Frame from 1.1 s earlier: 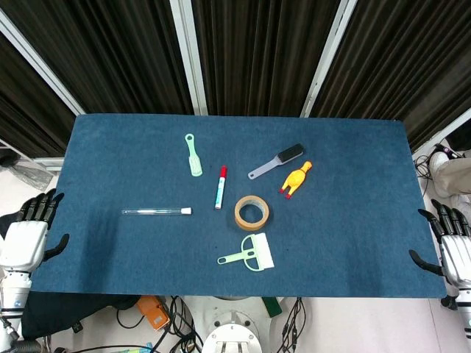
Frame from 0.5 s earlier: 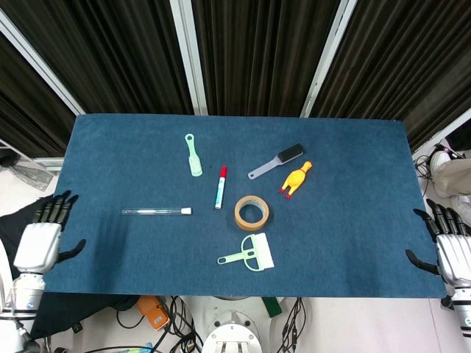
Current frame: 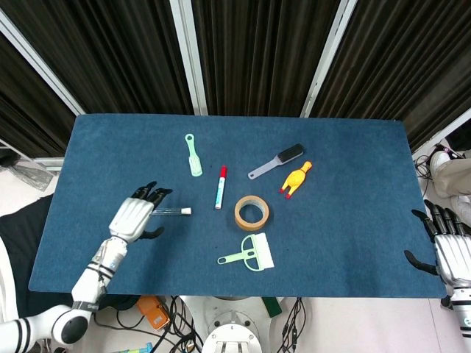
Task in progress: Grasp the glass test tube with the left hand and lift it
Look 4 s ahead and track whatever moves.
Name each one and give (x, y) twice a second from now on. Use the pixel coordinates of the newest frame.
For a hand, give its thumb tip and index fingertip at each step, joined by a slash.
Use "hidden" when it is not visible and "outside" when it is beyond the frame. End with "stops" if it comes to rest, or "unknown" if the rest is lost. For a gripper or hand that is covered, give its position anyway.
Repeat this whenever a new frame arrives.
glass test tube with white stopper: (157, 211) (157, 211) (157, 211) (157, 210) (157, 209) (158, 208) (158, 207) (159, 201) (161, 190)
left robot hand: (163, 229)/(171, 191) (172, 216)/(179, 196) (171, 213)/(176, 197) (167, 213)/(170, 201) (165, 212)/(168, 204) (165, 211)/(167, 204) (166, 210)/(168, 204) (166, 204)/(170, 198) (167, 196)/(171, 185)

